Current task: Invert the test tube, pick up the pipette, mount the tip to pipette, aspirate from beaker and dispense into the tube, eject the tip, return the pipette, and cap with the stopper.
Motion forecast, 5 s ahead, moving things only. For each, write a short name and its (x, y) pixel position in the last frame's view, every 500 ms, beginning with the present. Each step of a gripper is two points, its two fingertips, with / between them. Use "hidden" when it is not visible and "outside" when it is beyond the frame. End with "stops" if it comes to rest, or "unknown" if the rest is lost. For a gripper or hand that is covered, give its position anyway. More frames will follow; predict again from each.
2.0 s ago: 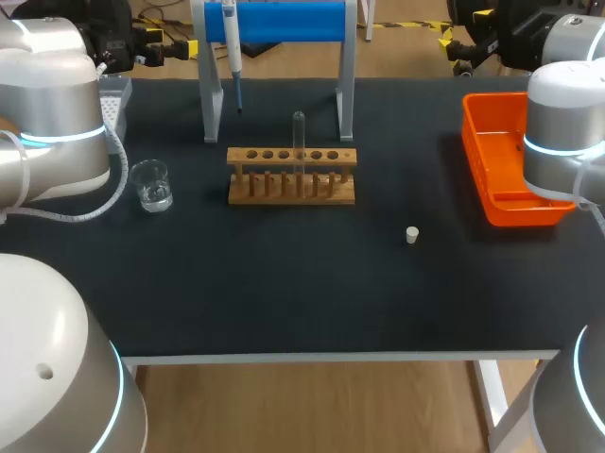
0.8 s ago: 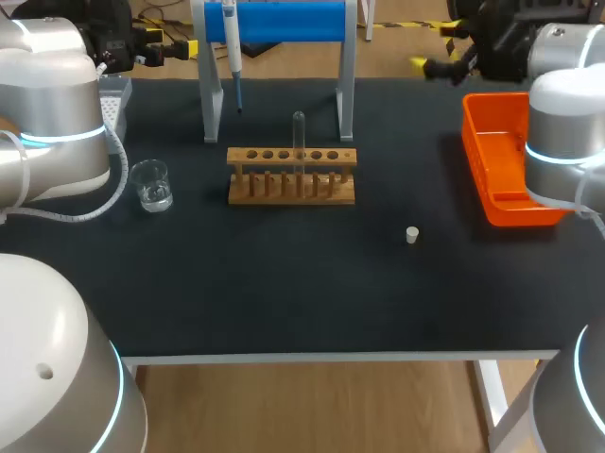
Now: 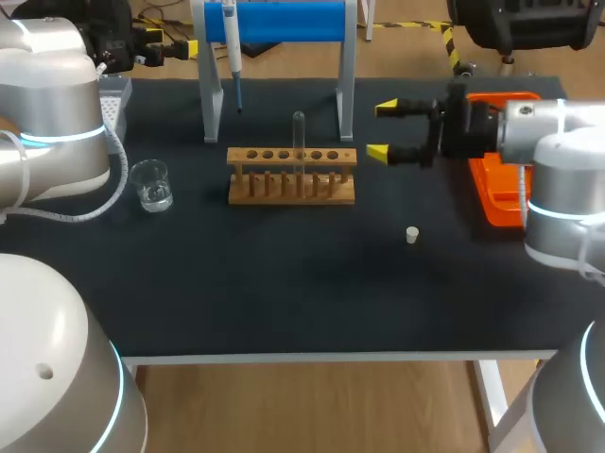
robot's left gripper: (164, 34)/(195, 44) (164, 34)/(195, 44) (177, 39)/(207, 54) (207, 89)/(233, 115) (217, 107)/(240, 137) (222, 117)/(245, 146) stops
robot's right gripper: (365, 147)/(372, 113) (358, 147)/(362, 112) (358, 147)/(362, 112) (358, 147)/(362, 111) (358, 147)/(362, 111) (358, 147)/(362, 111) (353, 148)/(356, 112) (327, 136)/(325, 102) (320, 138)/(314, 106) (301, 140)/(294, 109) (293, 141)/(288, 110)

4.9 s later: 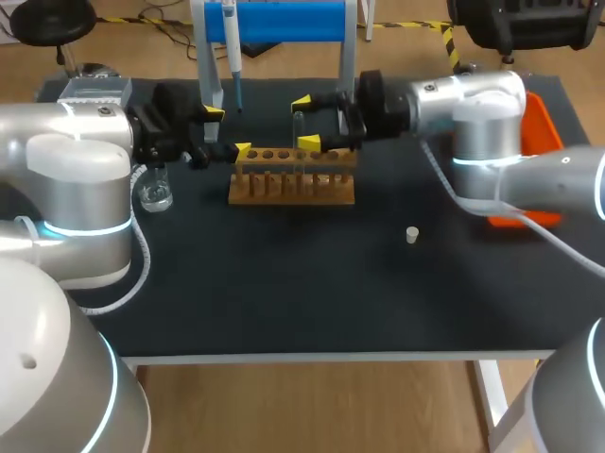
clear glass test tube: (299, 154) (299, 154) (299, 154) (298, 149) (298, 143) (298, 136) (298, 132) (301, 127) (308, 121) (312, 116) (315, 112)
robot's right gripper: (295, 141)/(288, 110) (288, 143)/(285, 113) (286, 136)/(284, 119) (286, 130)/(286, 123) (287, 122)/(286, 115) (284, 115)/(284, 108) (282, 108)/(282, 101) (284, 103)/(284, 96) (296, 94)/(296, 87) (297, 95)/(298, 88) (301, 69)/(301, 68)

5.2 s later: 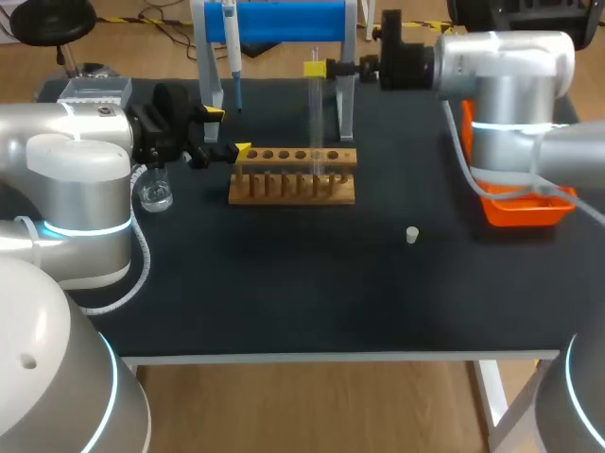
clear glass test tube: (317, 112) (321, 118) (324, 120) (332, 122) (340, 125) (347, 126) stops
robot's left gripper: (225, 116)/(248, 145) (225, 116)/(248, 145) (225, 116)/(248, 145) (225, 116)/(248, 145) (225, 116)/(248, 145) (225, 116)/(248, 145) (225, 116)/(248, 145) (239, 104)/(260, 141) (240, 101)/(255, 149) (243, 104)/(257, 155) (295, 111)/(299, 162)
robot's right gripper: (301, 68)/(302, 69) (305, 72)/(307, 78) (309, 72)/(311, 79) (322, 78)/(321, 87) (323, 82)/(322, 91) stops

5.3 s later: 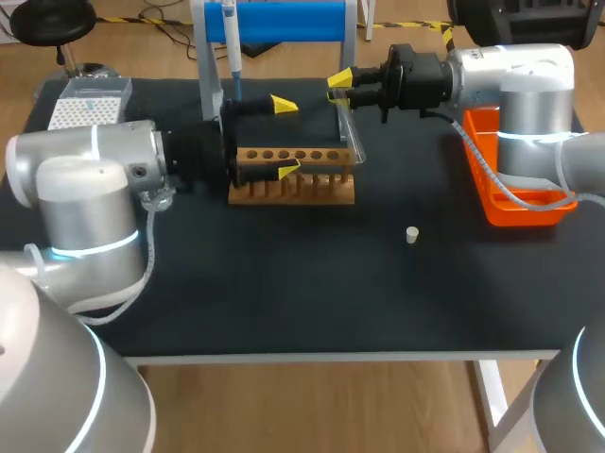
robot's left gripper: (297, 112)/(300, 162) (312, 115)/(310, 159) (342, 115)/(336, 156) (360, 116)/(354, 157) (361, 127)/(357, 150) (361, 134)/(359, 146) stops
robot's right gripper: (325, 84)/(324, 94) (325, 85)/(324, 94) (325, 85)/(324, 94) (325, 84)/(324, 94) (325, 84)/(324, 94) (325, 84)/(324, 94) (325, 82)/(324, 96) (326, 69)/(324, 109) (355, 71)/(353, 93) (357, 81)/(358, 82) (389, 99)/(385, 88)

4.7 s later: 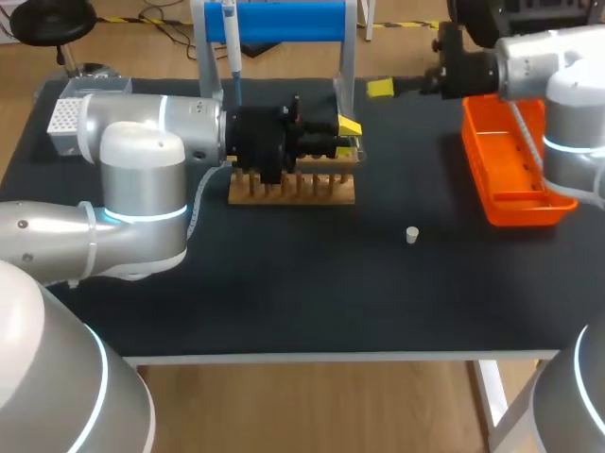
clear glass test tube: (350, 119) (350, 119) (350, 119) (350, 119) (350, 119) (350, 119) (349, 119) (346, 116) (339, 110) (333, 104) (330, 99)
robot's left gripper: (362, 135)/(360, 144) (362, 135)/(360, 144) (362, 135)/(360, 144) (362, 135)/(360, 144) (362, 135)/(360, 144) (362, 135)/(360, 144) (362, 135)/(360, 144) (362, 135)/(360, 144) (354, 127)/(353, 137) (342, 99)/(342, 111) (343, 92)/(342, 104)
robot's right gripper: (366, 90)/(365, 90) (388, 106)/(387, 88) (365, 144)/(368, 112) (350, 166)/(362, 135) (347, 182)/(360, 150) (342, 190)/(356, 158) stops

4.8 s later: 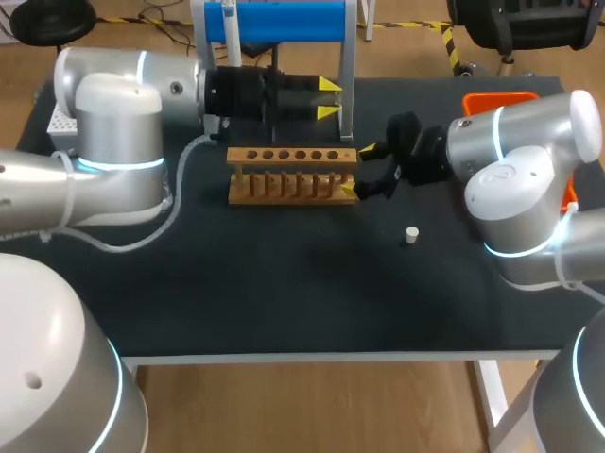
clear glass test tube: (330, 99) (327, 98) (316, 95) (308, 91) (305, 91) (302, 94) (302, 94) (301, 97) (301, 103) (300, 108) (300, 113)
robot's left gripper: (342, 93)/(341, 106) (342, 92)/(342, 105) (325, 77)/(326, 88) (316, 58)/(317, 68) (311, 60)/(313, 68) (308, 64)/(311, 72) (308, 64)/(311, 72) (305, 67)/(307, 74) (302, 70)/(305, 77) (304, 78)/(307, 84) (302, 82)/(305, 88)

